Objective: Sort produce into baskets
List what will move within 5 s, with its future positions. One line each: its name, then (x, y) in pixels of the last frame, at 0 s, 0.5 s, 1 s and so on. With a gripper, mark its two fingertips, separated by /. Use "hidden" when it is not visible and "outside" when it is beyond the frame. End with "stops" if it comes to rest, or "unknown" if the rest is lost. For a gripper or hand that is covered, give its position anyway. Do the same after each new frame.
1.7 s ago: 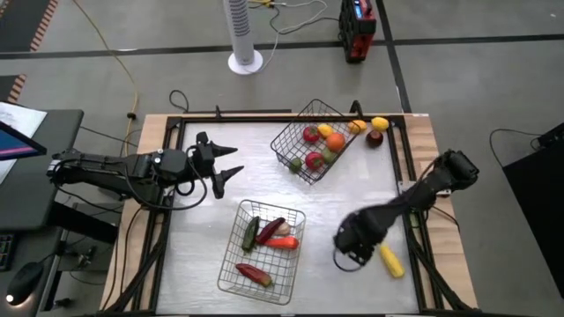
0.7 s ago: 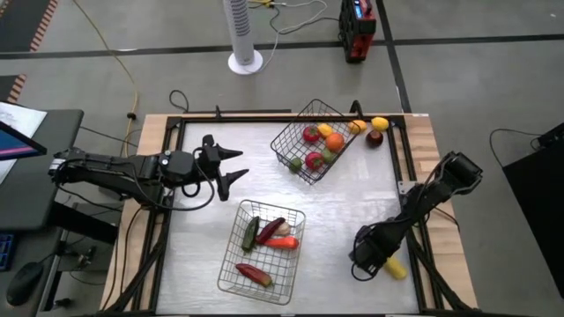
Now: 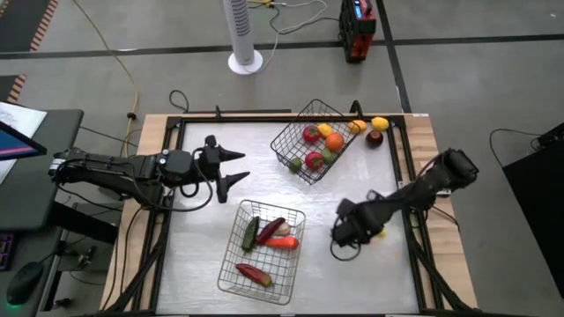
yellow corn cob: (370, 229) (321, 229) (272, 230) (253, 230) stops
robot's right gripper: (360, 222)/(364, 215) (298, 218)/(300, 209) (270, 230)/(270, 216) (316, 191)/(322, 176) (354, 177)/(362, 165) (361, 169)/(373, 152) (360, 154)/(373, 138) (367, 144)/(382, 131) (363, 142)/(377, 131) (369, 146)/(380, 138) (365, 148)/(376, 139)

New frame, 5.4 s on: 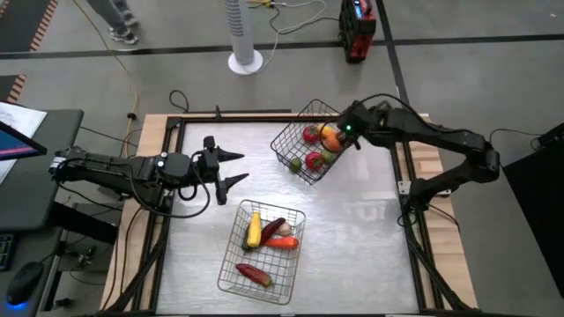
dark purple round fruit: (343, 138) (324, 142) (306, 146) (298, 148) (297, 149) (297, 150) (295, 151) (293, 153) (293, 156) stops
yellow lemon: hidden hidden (380, 124) (380, 124) (380, 124) (382, 130) (383, 137) stops
yellow-orange mango: hidden (356, 127) (357, 127) (357, 127) (356, 128) (355, 132) (353, 136) (349, 139) (348, 148) stops
black wire basket: (315, 143) (315, 143) (315, 143) (315, 143) (315, 143) (314, 143) (312, 145) (310, 149) (311, 154) stops
red fruit with green stem: (311, 134) (310, 133) (310, 133) (310, 133) (310, 133) (310, 134) (310, 135) (309, 139) (311, 145) stops
red pomegranate: (315, 161) (312, 166) (312, 168) (311, 167) (309, 166) (308, 167) (306, 169) (302, 172) (299, 176) stops
round orange: (335, 142) (337, 141) (337, 139) (337, 139) (337, 139) (337, 141) (336, 145) (332, 150) (332, 159) stops
light green fruit: (328, 155) (327, 156) (327, 156) (326, 156) (326, 156) (326, 157) (325, 160) (322, 163) (320, 170) stops
small yellow fruit: (325, 130) (325, 130) (325, 130) (325, 130) (325, 130) (325, 132) (325, 134) (324, 137) (327, 144) stops
robot's right gripper: (350, 124)/(364, 115) (324, 137)/(336, 123) (357, 104)/(373, 99) (364, 108)/(380, 107) (364, 112)/(380, 110) (360, 125)/(374, 123) (361, 134)/(375, 130) (351, 131)/(364, 129) (354, 146)/(367, 142) (364, 136)/(378, 131) (371, 130)/(385, 127)

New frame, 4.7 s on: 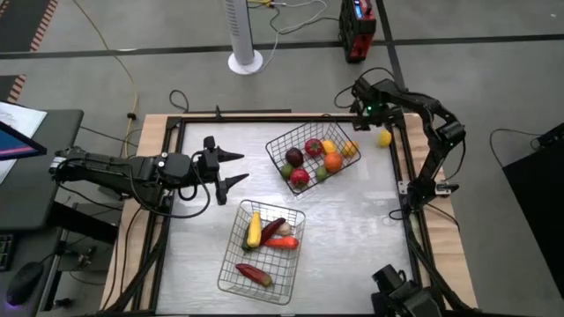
dark purple round fruit: (294, 157) (294, 157) (293, 158) (293, 158) (292, 159) (290, 165) stops
yellow lemon: (384, 138) (384, 142) (383, 145) (383, 149) (382, 151) (380, 148) (378, 145) (377, 136) (376, 124) hidden hidden
red pomegranate: (300, 178) (299, 178) (299, 178) (299, 178) (298, 180) (296, 185) stops
dark green lime: (287, 172) (287, 172) (286, 173) (286, 173) (285, 174) (283, 180) stops
light green fruit: (321, 173) (320, 173) (320, 173) (320, 173) (319, 175) (317, 180) stops
robot's right gripper: (370, 131)/(385, 127) (372, 133)/(386, 129) (372, 146)/(385, 141) (377, 147)/(389, 139) (380, 150)/(391, 141) (383, 158)/(392, 148) (376, 153)/(387, 144) (379, 144)/(387, 137) (371, 124)/(380, 117) (331, 148)/(337, 137) (320, 154)/(327, 140)

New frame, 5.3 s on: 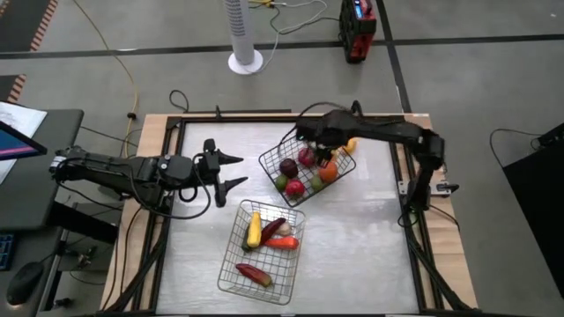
yellow-orange mango: (347, 146) (347, 146) (347, 146) (348, 146) (347, 147) (347, 146) (351, 144) (351, 142) (351, 137) (338, 137) (316, 154)
light green fruit: (316, 183) (316, 183) (316, 183) (314, 183) (310, 178) stops
robot's right gripper: (327, 150)/(334, 136) (347, 136)/(359, 127) (345, 142)/(356, 136) (343, 140)/(354, 133) (346, 130)/(357, 122) (350, 132)/(365, 122) (344, 142)/(357, 132) (341, 149)/(354, 138) (349, 150)/(357, 144) (341, 135)/(350, 129) (322, 166)/(329, 153)

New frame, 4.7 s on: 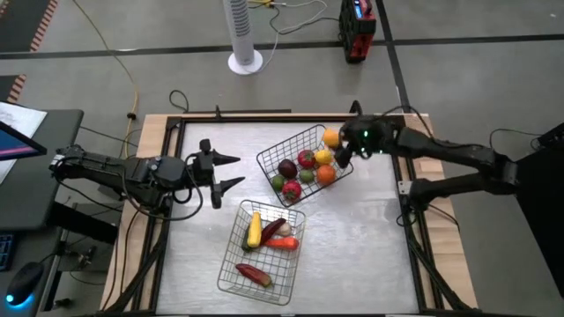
yellow-orange mango: (332, 138) (305, 165) (306, 173) stops
robot's left gripper: (241, 160)/(245, 177) (243, 154)/(249, 171) (232, 160)/(236, 176) (209, 157)/(212, 172) (206, 162)/(208, 176) (217, 177)/(217, 191) stops
robot's right gripper: (330, 146)/(337, 137) (329, 165)/(337, 152) (349, 164)/(354, 152) (365, 163)/(369, 151) (358, 173)/(361, 160) (354, 176)/(358, 165) stops

